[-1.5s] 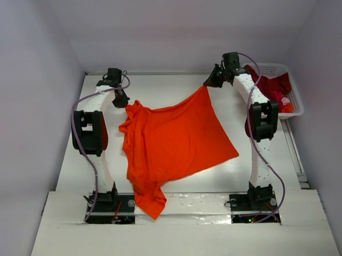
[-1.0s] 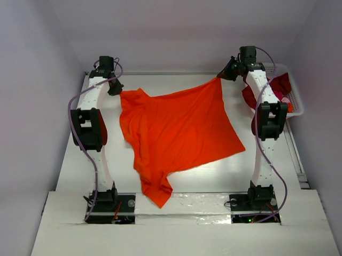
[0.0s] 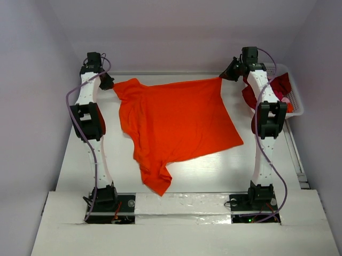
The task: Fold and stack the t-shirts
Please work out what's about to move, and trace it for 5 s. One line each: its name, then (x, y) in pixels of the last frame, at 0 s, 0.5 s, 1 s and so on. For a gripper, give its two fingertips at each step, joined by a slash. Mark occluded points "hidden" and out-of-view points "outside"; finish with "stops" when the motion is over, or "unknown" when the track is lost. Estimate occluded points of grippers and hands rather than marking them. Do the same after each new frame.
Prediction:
orange t-shirt: (173, 124) (173, 125) (173, 126) (173, 128) (173, 130) (173, 131) (173, 132) stops
robot's left gripper: (112, 88)/(112, 87) (115, 90)/(116, 89) (115, 95)/(116, 94) (115, 96)/(116, 95) (117, 96)/(119, 95) (116, 99)/(118, 99) (114, 99)/(116, 98) (115, 107)/(116, 106) (115, 114)/(117, 113) (118, 121)/(119, 120) (114, 132)/(125, 125)
robot's right gripper: (221, 76)/(221, 76) (220, 77)/(220, 77) (220, 83)/(220, 83) (220, 85)/(220, 85) (220, 90)/(220, 90) (221, 90)/(221, 90) (222, 93)/(222, 93) (222, 92)/(222, 92) (222, 94)/(222, 94) (221, 96)/(221, 96) (222, 99)/(222, 99)

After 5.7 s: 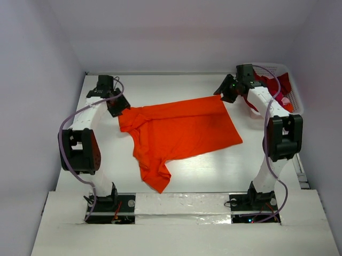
robot's left gripper: (123, 113)/(129, 109) (136, 116)/(142, 113) (135, 116)/(140, 114) (139, 117)/(140, 116) (138, 120)/(140, 120) (143, 139)/(148, 138) (139, 133)/(147, 130) (138, 126)/(140, 126) (137, 119)/(138, 119) (138, 123)/(140, 122) (140, 120)/(141, 119)
robot's right gripper: (214, 94)/(221, 99) (209, 94)/(216, 98) (210, 94)/(216, 98) (210, 94)/(216, 98) (209, 93)/(216, 98) (209, 93)/(215, 98) (211, 96)/(211, 96) (199, 105)/(199, 105) (200, 127)/(200, 127) (201, 135)/(201, 135) (201, 138)/(201, 138)

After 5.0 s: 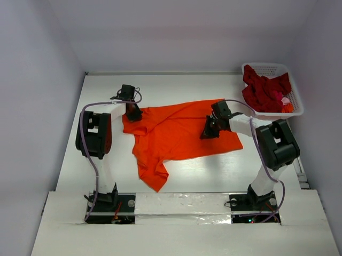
robot's left gripper: (140, 120)/(141, 119) (142, 112)/(143, 112) (139, 112)/(140, 111) (129, 91)/(132, 89) (135, 150)/(140, 148) (134, 164)/(139, 161) (145, 178)/(148, 175) (153, 183)/(156, 181) (151, 184)/(153, 181) (145, 182)/(147, 179) (142, 186)/(146, 181)
robot's right gripper: (201, 138)/(201, 138) (202, 141)/(202, 141) (204, 138)/(204, 138) (205, 123)/(206, 123) (206, 132)/(221, 135) (207, 134)/(222, 137) (209, 137)/(223, 140) (209, 138)/(224, 140) (208, 139)/(222, 141) (208, 140)/(222, 142) (208, 142)/(221, 144)

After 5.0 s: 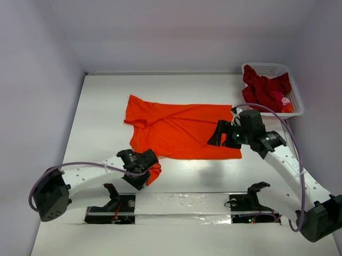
robot's left gripper: (142, 186)/(146, 181) (144, 188)/(147, 183) (144, 188)/(147, 183) (145, 187)/(148, 183) (146, 187)/(148, 183) (148, 185)/(148, 184) (147, 183)/(148, 182) (146, 179)/(147, 178) (145, 177)/(146, 176) stops
robot's right gripper: (208, 142)/(221, 144) (207, 143)/(221, 144) (207, 143)/(220, 145) (207, 143)/(220, 145) (207, 144)/(220, 146) (207, 144)/(220, 146) (207, 143)/(221, 146) (213, 141)/(229, 147) (224, 146)/(238, 158) (226, 150)/(238, 163) (226, 152)/(237, 165)

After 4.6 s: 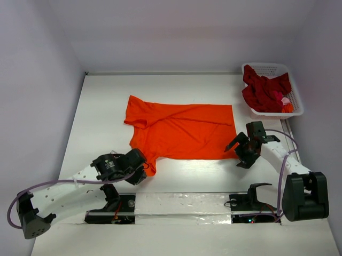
robot's left gripper: (144, 176)/(145, 175) (144, 176)/(145, 174) (144, 175)/(145, 174) (144, 174)/(144, 172) (143, 173)/(144, 172) (142, 172)/(142, 170) stops
robot's right gripper: (226, 152)/(237, 164) (228, 151)/(239, 165) (238, 146)/(249, 159) (238, 151)/(250, 162) (237, 149)/(248, 160) (234, 151)/(244, 161) (233, 151)/(242, 162) (232, 153)/(238, 161) (231, 157)/(236, 164) (229, 155)/(234, 163) (228, 155)/(232, 161)

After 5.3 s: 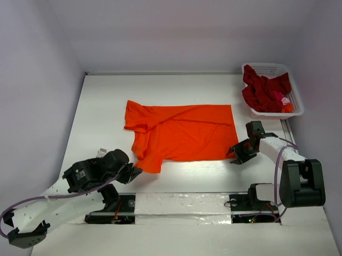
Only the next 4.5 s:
orange t-shirt: (177, 134) (177, 134) (177, 134) (177, 134) (176, 134) (175, 133) (175, 132) (176, 129) (177, 126) (177, 125)
robot's left gripper: (141, 171)/(141, 169) (141, 171)/(141, 169) (140, 171)/(141, 169) (140, 168)/(141, 167) (139, 165)/(140, 163) (140, 165)/(141, 164) (145, 149)/(146, 148) (134, 136)/(134, 134) (131, 130)/(131, 128) (129, 120)/(130, 119)
robot's right gripper: (227, 155)/(231, 162) (224, 153)/(227, 161) (224, 157)/(224, 157) (224, 157)/(224, 157) (224, 150)/(224, 150) (223, 145)/(223, 145) (223, 143)/(223, 143) (223, 136)/(223, 136) (223, 130)/(223, 130) (222, 127)/(222, 127)

